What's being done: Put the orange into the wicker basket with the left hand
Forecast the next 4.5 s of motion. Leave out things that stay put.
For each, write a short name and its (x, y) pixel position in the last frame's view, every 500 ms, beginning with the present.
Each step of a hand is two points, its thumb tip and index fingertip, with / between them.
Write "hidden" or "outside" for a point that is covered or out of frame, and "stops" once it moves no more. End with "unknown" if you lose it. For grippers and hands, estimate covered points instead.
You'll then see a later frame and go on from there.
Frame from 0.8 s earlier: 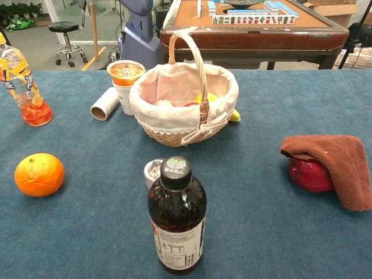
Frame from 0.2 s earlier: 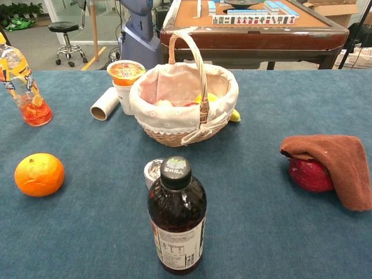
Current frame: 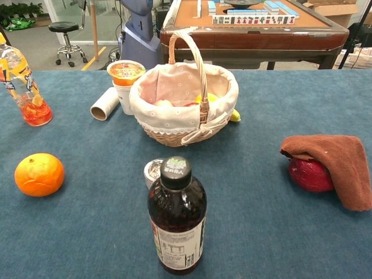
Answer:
orange: (40, 175) (40, 175) (40, 175) (40, 175) (48, 170) (54, 140) (80, 97) (113, 79) (145, 76) (170, 96)
left robot hand: outside outside (4, 185)/(56, 122) (13, 189)/(58, 137) (30, 187)/(63, 150) (41, 159)/(65, 121) (70, 119)/(89, 75) (104, 101)/(119, 58) (134, 92)/(146, 51) (145, 93)/(159, 51)

